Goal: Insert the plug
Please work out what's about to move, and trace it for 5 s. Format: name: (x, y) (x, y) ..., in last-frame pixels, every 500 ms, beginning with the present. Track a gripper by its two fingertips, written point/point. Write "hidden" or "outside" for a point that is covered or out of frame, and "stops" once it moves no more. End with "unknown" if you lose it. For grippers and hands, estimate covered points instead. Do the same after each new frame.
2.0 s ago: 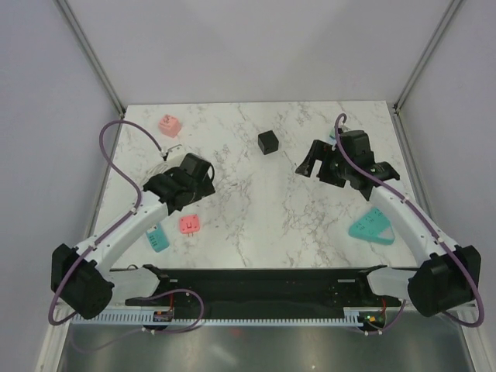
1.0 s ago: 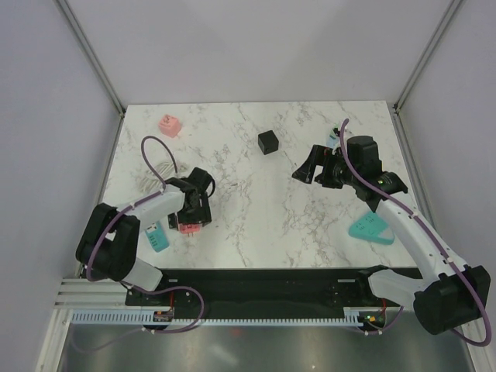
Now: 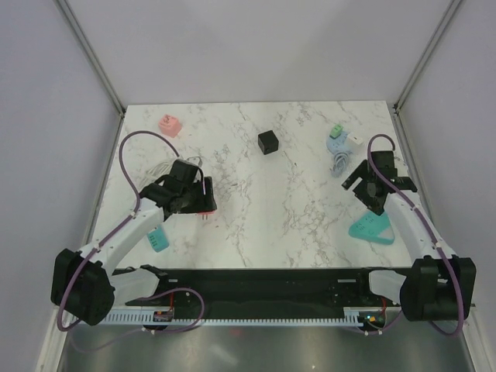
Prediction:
flat pink plug adapter: (205, 207) (219, 203) (226, 200) (232, 198) (235, 195) hidden (126, 230) (147, 232) hidden (211, 195) (221, 200)
teal rectangular power strip: (153, 229) (153, 229) (153, 229) (153, 229) (153, 229) (153, 229) (154, 228) (172, 220) (194, 208) (195, 208) hidden
teal triangular power strip: (372, 228) (371, 228) (362, 213) (351, 202) stops
robot's left gripper: (197, 208)/(215, 207) (211, 206)/(227, 209) (216, 204)/(232, 207) (225, 199)/(239, 205) (226, 197)/(241, 203) (149, 197)/(165, 183) (122, 242)/(128, 224) (149, 235)/(159, 220) (169, 203)/(187, 193) (206, 200)/(223, 203) (212, 201)/(228, 208)
robot's right gripper: (347, 188)/(369, 206) (379, 213)/(393, 237) (358, 209)/(374, 230) (341, 203)/(360, 218) (340, 194)/(360, 207) (284, 190)/(305, 196) (277, 187)/(297, 192) (277, 186)/(296, 190) (270, 176)/(288, 179) (237, 170)/(249, 170) (219, 193)/(229, 191)

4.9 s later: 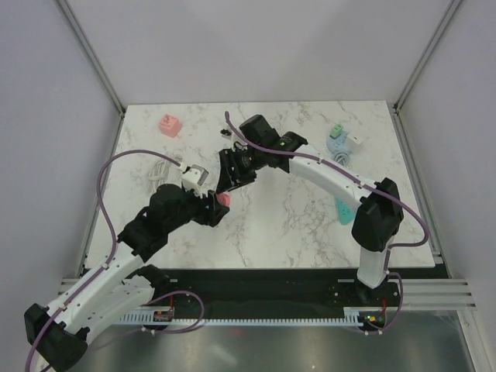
flat pink plug adapter: (221, 200) (220, 203) (212, 194) (204, 176) (204, 173) (199, 185) (194, 191) (193, 194) (194, 196) (194, 198) (194, 200)
robot's left gripper: (212, 201)/(228, 207) (211, 204)/(227, 211) (198, 196)/(220, 202) (197, 200)/(221, 207) (173, 191)/(196, 182) (155, 196)/(169, 173) (156, 203)/(166, 179) stops
robot's right gripper: (218, 191)/(228, 189) (221, 200)/(222, 200) (210, 186)/(210, 186) (205, 166)/(206, 166) (202, 157)/(202, 157) (203, 179)/(203, 178) (194, 185)/(194, 185) (192, 187)/(193, 187) (194, 192)/(194, 192) stops

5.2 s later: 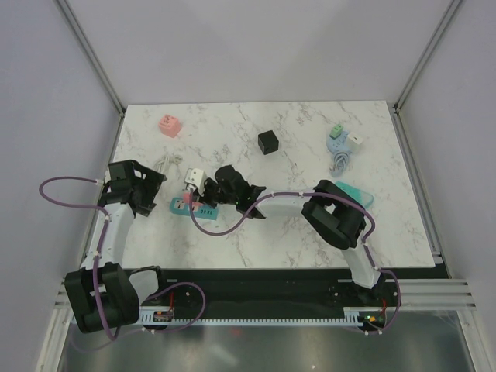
pink cube adapter: (170, 126) (170, 126) (170, 126) (170, 126) (170, 126) (170, 126) (171, 128) (195, 134) (236, 145) (265, 152) (270, 154)
robot's left gripper: (154, 203)/(164, 179) (152, 202)/(162, 179) (149, 202)/(160, 179) (149, 166)/(168, 150) (154, 125)/(176, 123) (158, 120)/(179, 122) (166, 119)/(178, 121) (187, 127)/(196, 130) (239, 131)/(246, 133) (259, 141)/(261, 141) (264, 143)/(264, 143)
robot's right gripper: (193, 196)/(193, 196) (192, 195)/(192, 195) (196, 209)/(202, 192) (207, 192)/(224, 168) (243, 198)/(264, 180) (242, 195)/(264, 178) (245, 191)/(267, 175) (251, 190)/(274, 176) (275, 182)/(297, 178) (278, 173)/(287, 168) (276, 165)/(279, 159)

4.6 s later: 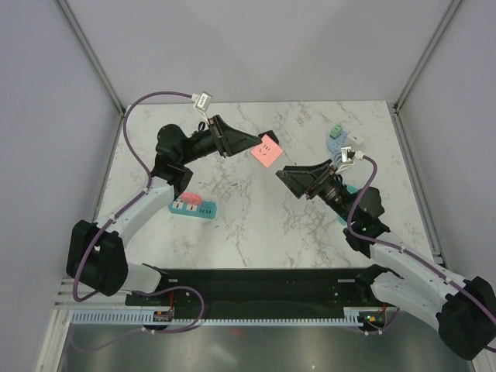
pink cube adapter: (267, 151) (270, 155) (272, 156) (287, 160) (311, 167) (341, 180) (341, 180) (339, 179) (339, 181) (340, 181) (343, 181)
robot's left gripper: (259, 139)/(261, 139) (265, 143)/(265, 143) (265, 143)/(265, 144) (256, 146)/(263, 146) (223, 166)/(244, 166) (212, 172)/(235, 173) (208, 174)/(232, 175) (206, 173)/(230, 174) stops
robot's right gripper: (278, 172)/(285, 167) (275, 164)/(278, 158) (271, 161)/(272, 157) (276, 167)/(278, 165) (307, 168)/(321, 176) (339, 173)/(350, 190) (336, 169)/(343, 188) (340, 169)/(343, 187) (335, 172)/(339, 189) (338, 174)/(342, 190) (340, 173)/(344, 190)

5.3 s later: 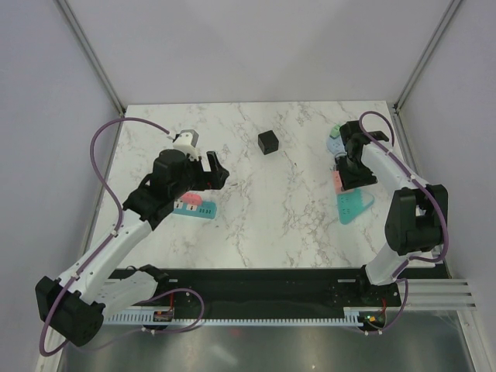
robot's left gripper: (203, 172)/(227, 172) (201, 171)/(226, 171) (201, 171)/(226, 171) (201, 171)/(226, 171) (201, 171)/(226, 171) (201, 172)/(226, 172) (200, 172)/(225, 172) (200, 172)/(225, 173) (209, 168)/(233, 173) (234, 140)/(256, 136) (254, 137)/(276, 132)
robot's right gripper: (340, 173)/(345, 190) (341, 174)/(346, 190) (340, 177)/(345, 193) (341, 178)/(345, 195) (341, 180)/(345, 196) (341, 181)/(345, 197) (340, 179)/(345, 196) (340, 170)/(348, 194) (337, 166)/(354, 188) (334, 165)/(354, 180) (330, 169)/(349, 184)

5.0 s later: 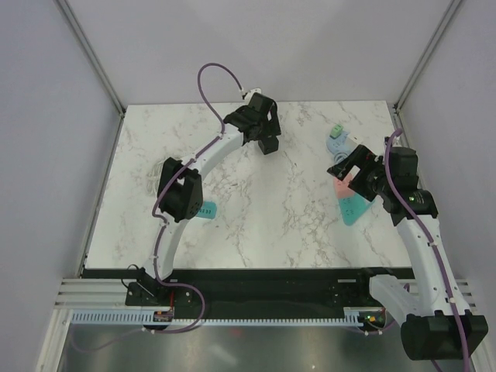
black cube adapter: (268, 142) (268, 142) (268, 146) (271, 154) (269, 178) (281, 174) (281, 183) (281, 183) (281, 187) (285, 186) (295, 177)
robot's left gripper: (253, 137)/(275, 132) (257, 145)/(278, 140) (260, 147)/(276, 144) (263, 158)/(279, 155) (262, 182)/(277, 178) (275, 180)/(287, 172) (277, 189)/(287, 182) (276, 190)/(285, 182) (273, 191)/(286, 181) (252, 152)/(267, 155) (251, 158)/(263, 184)
robot's right gripper: (330, 170)/(349, 184) (328, 170)/(347, 184) (329, 169)/(348, 183) (327, 169)/(347, 182) (294, 193)/(317, 197) (283, 189)/(308, 185) (276, 191)/(299, 182) (276, 192)/(291, 184) (275, 195)/(289, 187) (280, 196)/(294, 192) (292, 177)/(299, 180)

